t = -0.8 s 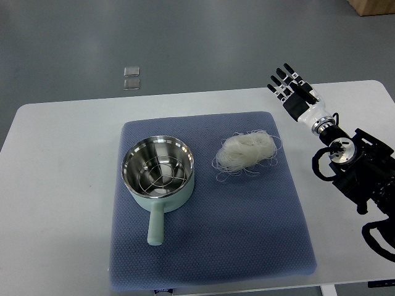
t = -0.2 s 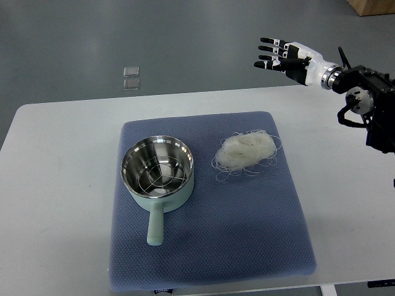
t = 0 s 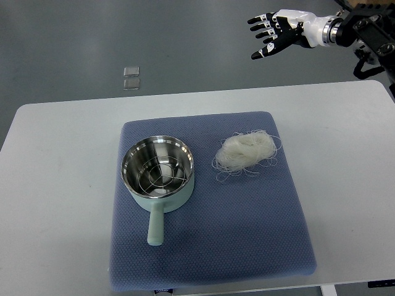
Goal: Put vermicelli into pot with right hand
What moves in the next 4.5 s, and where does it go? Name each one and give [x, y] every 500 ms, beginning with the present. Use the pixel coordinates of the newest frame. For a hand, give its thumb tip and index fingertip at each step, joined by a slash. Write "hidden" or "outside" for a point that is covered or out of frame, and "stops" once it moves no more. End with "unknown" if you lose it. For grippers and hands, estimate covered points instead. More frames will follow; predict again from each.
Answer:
white vermicelli bundle: [246, 152] [246, 152] [246, 152] [246, 153] [250, 127] [211, 107] [150, 131] [145, 152] [157, 164] [160, 165]
right robot hand: [252, 57]/[248, 22] [262, 117]/[234, 89] [260, 148]/[232, 119] [255, 156]/[237, 131] [259, 130]/[246, 109] [221, 108]/[205, 85] [157, 132]/[139, 108] [152, 152]/[134, 131] [172, 161]/[139, 133] [180, 108]/[157, 64]

